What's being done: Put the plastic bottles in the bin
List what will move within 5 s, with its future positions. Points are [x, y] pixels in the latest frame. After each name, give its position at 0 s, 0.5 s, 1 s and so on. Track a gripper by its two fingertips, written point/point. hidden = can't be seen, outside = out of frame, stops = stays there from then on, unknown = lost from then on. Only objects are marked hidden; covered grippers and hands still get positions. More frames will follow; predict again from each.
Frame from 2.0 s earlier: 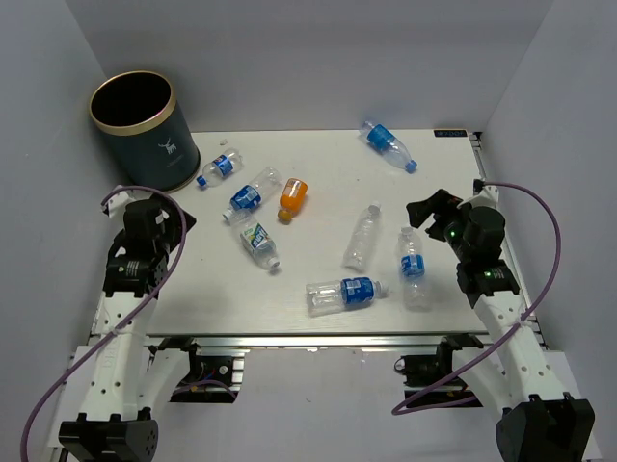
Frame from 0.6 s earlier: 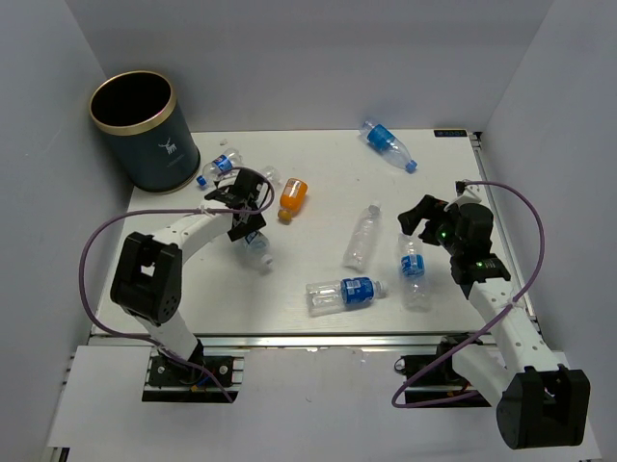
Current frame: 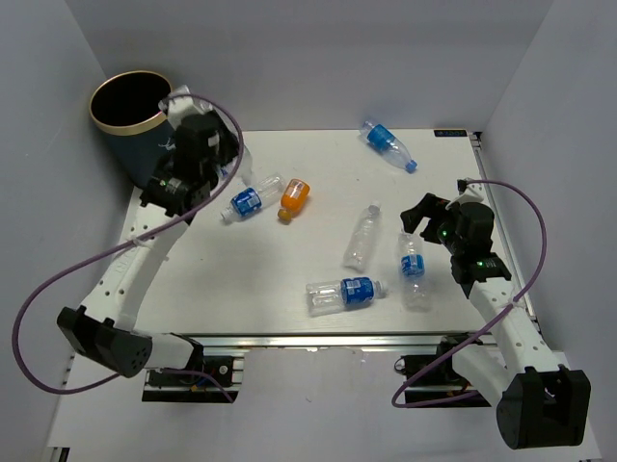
clear bottle with green and white label: [229, 154] [103, 61] [104, 104] hidden hidden hidden hidden hidden hidden hidden hidden
blue-label bottle with white cap: [254, 198] [251, 196] [253, 198] [251, 196] [253, 199] [251, 202] [233, 170] hidden hidden hidden hidden
robot's left gripper: [214, 147]/[233, 137] [105, 70]/[121, 54] [86, 83]/[109, 60] [149, 58]/[187, 52] [256, 153]/[279, 170] [253, 188]/[272, 205] [243, 172]/[254, 181] [87, 27]/[106, 15] [73, 58]/[100, 35] [97, 55]/[130, 36] [272, 140]/[300, 151]
robot's right gripper: [403, 213]/[429, 220] [404, 209]/[431, 214] [400, 209]/[426, 212] [397, 211]/[422, 213] [394, 213]/[419, 214] [393, 215]/[417, 217] [393, 215]/[417, 217] [383, 217]/[406, 215] [372, 224]/[396, 219] [373, 224]/[397, 219] [377, 224]/[402, 222]

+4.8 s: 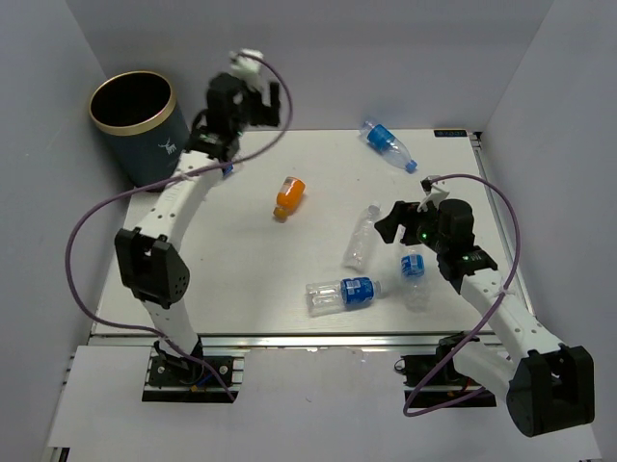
orange bottle: [289, 197] [293, 200] [291, 198] hidden [116, 90] hidden hidden hidden hidden hidden hidden
robot's left gripper: [244, 98]/[277, 104] [276, 177]/[301, 186] [285, 198]/[300, 203] [235, 120]/[257, 122] [93, 65]/[124, 47] [135, 70]/[170, 62] [219, 120]/[246, 133] [210, 150]/[234, 163] [215, 168]/[232, 175] [193, 106]/[213, 107] [81, 69]/[112, 49]
robot's right gripper: [376, 223]/[401, 221] [376, 227]/[401, 226] [376, 227]/[402, 226] [377, 225]/[403, 225] [377, 225]/[403, 224] [376, 225]/[402, 224] [376, 225]/[401, 224] [375, 224]/[401, 223] [376, 222]/[402, 220] [378, 217]/[403, 215] [363, 228]/[388, 225]

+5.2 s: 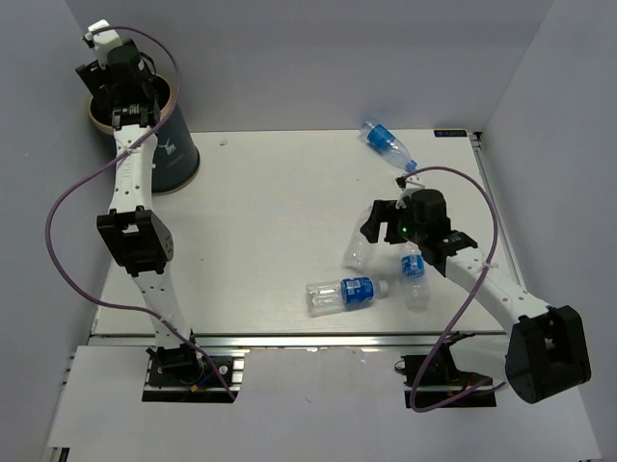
clear unlabelled bottle: [362, 238] [362, 238] [355, 230] [320, 212] [302, 229] [262, 158] [126, 80] [127, 109] hidden [125, 121] [125, 121]
wide square bottle with blue label: [345, 294] [345, 294] [345, 294] [345, 294] [345, 294] [345, 294] [345, 294] [345, 294] [345, 294] [341, 290] [324, 264]
robot's left gripper: [95, 85]/[126, 67] [149, 88]/[181, 72] [232, 189]/[258, 179] [268, 193]/[291, 188] [297, 211]/[313, 208] [234, 126]/[256, 118] [75, 53]/[94, 33] [84, 81]/[112, 61] [84, 52]/[119, 29] [184, 171]/[211, 158] [245, 184]/[269, 176]
robot's right gripper: [362, 228]/[387, 226] [348, 225]/[375, 228] [351, 235]/[368, 237] [302, 229]/[313, 223] [295, 241]/[303, 231] [302, 231]/[321, 214] [333, 250]/[358, 237] [349, 293]/[371, 279] [345, 289]/[354, 260] [350, 306]/[352, 278] [322, 272]/[328, 253]

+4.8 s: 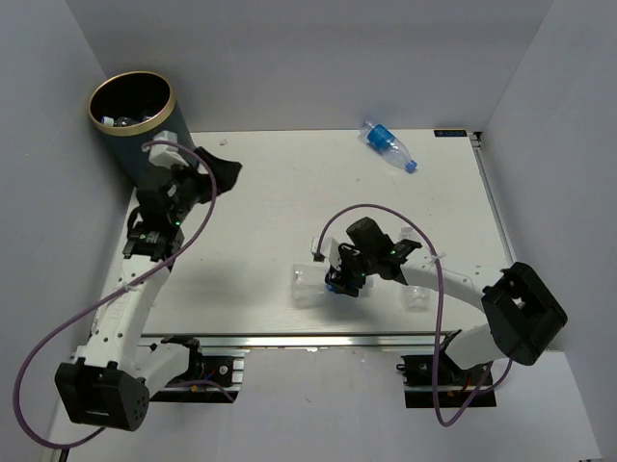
wide square bottle with blue label: [331, 282] [310, 222] [301, 196] [160, 96] [127, 94] [129, 109] stops
tall blue-label bottle with white cap: [413, 269] [413, 269] [413, 269] [413, 269] [413, 269] [401, 268] [358, 247] [320, 229] [282, 199] [152, 91] [122, 99]
robot's left gripper: [216, 175]/[240, 165] [274, 196]/[300, 188] [289, 182]/[300, 178] [155, 84]/[171, 72] [72, 97]/[95, 71] [90, 78]/[117, 53] [253, 186]/[280, 178] [287, 204]/[312, 198] [277, 182]/[295, 177] [99, 64]/[119, 44] [72, 92]/[95, 67]
robot's right gripper: [334, 290]/[337, 271] [302, 225]/[316, 210] [293, 216]/[314, 200] [348, 197]/[378, 195] [411, 240]/[441, 251] [399, 268]/[420, 275] [352, 252]/[365, 248] [303, 232]/[313, 225] [299, 230]/[315, 217] [338, 201]/[360, 194] [376, 152]/[398, 140]

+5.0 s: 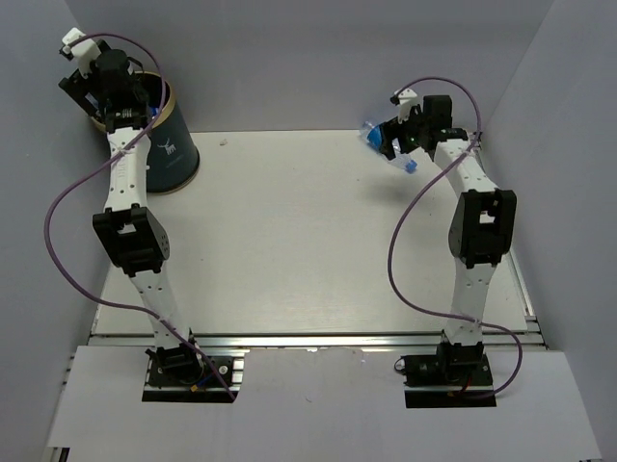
tall blue-label bottle with white cap: [123, 104] [147, 101] [150, 102] [151, 102] [151, 102] [151, 102] hidden hidden [135, 102] [133, 101] [126, 104]
large bottle with blue cap: [389, 145] [377, 144] [364, 154] [322, 165] [296, 171] [273, 168] [214, 115] [170, 94] [136, 98] stops
robot's left gripper: [73, 93]/[97, 67] [64, 54]/[93, 25] [152, 71]/[184, 53] [202, 108]/[231, 95] [267, 162]/[290, 153] [266, 151]/[281, 144] [173, 90]/[191, 76] [100, 76]/[113, 58] [80, 96]/[91, 76] [89, 81]/[101, 63] [128, 91]/[152, 71]
robot's right gripper: [379, 150]/[401, 137] [385, 166]/[402, 151] [378, 170]/[385, 164] [351, 176]/[358, 169] [311, 197]/[318, 190] [298, 213]/[310, 197] [313, 207]/[330, 191] [327, 199]/[350, 184] [328, 200]/[350, 185] [330, 199]/[354, 184] [331, 205]/[354, 192]

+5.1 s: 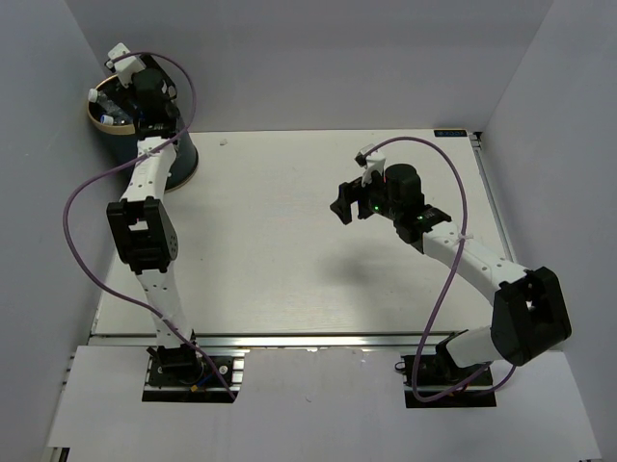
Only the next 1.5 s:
robot's left gripper: [121, 92]/[145, 71] [91, 84]/[116, 59] [77, 77]/[107, 47] [192, 217]/[217, 198]
robot's right gripper: [331, 205]/[355, 191] [331, 205]/[354, 191] [338, 206]/[362, 194] [365, 207]/[393, 206]

